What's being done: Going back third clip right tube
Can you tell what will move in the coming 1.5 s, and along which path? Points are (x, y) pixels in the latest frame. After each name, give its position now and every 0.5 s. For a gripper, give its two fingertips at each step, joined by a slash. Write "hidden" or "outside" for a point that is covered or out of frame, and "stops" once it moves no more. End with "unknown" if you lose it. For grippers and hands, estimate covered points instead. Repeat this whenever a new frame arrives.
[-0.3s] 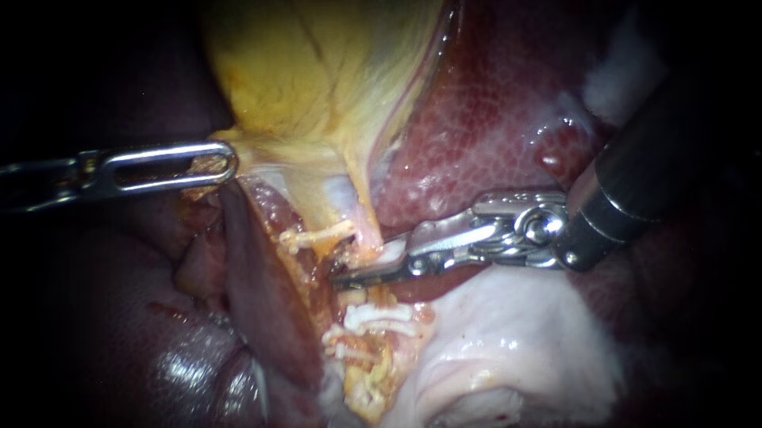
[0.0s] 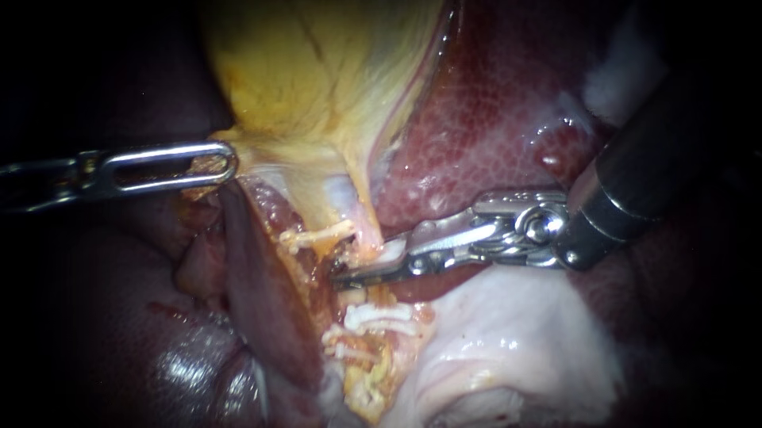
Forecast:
right gripper: (337, 272)/(335, 282) (349, 251)/(340, 288) (408, 237)/(400, 289) (454, 211)/(455, 278)

